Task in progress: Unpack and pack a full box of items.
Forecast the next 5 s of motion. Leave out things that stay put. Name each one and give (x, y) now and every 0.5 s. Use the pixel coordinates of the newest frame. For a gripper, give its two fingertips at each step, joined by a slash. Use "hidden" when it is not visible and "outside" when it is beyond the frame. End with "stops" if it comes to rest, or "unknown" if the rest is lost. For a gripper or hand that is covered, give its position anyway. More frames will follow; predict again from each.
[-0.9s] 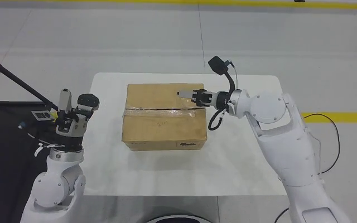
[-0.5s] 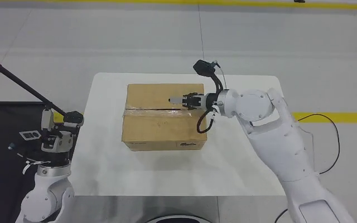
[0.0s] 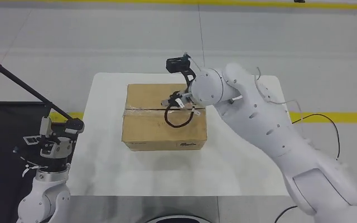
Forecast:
clear packing tape strip: (162, 113) (162, 113) (160, 106) (159, 99) (160, 96) (161, 97) (162, 98) (164, 99) (165, 101) (166, 104) (166, 106)
robot's left gripper: (78, 120)/(43, 119) (77, 119)/(41, 117) (79, 119)/(44, 116) (89, 117)/(57, 113) (114, 109)/(90, 101) (133, 102)/(120, 85) (139, 104)/(131, 86) (144, 104)/(139, 86) (148, 105)/(145, 87) (149, 107)/(147, 88) (151, 107)/(149, 88)
robot's right gripper: (160, 104)/(195, 96) (171, 102)/(185, 99) (173, 88)/(173, 88) (173, 70)/(173, 70) (182, 70)/(182, 70) (188, 76)/(189, 76) (188, 77)/(188, 77) (190, 81)/(190, 81) (192, 86)/(194, 86) (190, 91)/(201, 88) (198, 90)/(211, 88)

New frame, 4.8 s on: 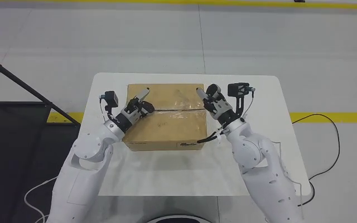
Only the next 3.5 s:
robot's left gripper: (150, 107)/(147, 89) (158, 107)/(160, 89) (171, 106)/(179, 88) (183, 105)/(196, 88) (194, 105)/(210, 89) (205, 105)/(223, 90) (209, 107)/(232, 94) (205, 98)/(229, 89)
robot's right gripper: (195, 89)/(209, 87) (203, 91)/(215, 89) (215, 94)/(223, 92) (226, 96)/(232, 95) (235, 100)/(240, 99) (241, 102)/(246, 101) (245, 103)/(250, 102) (246, 104)/(250, 105)

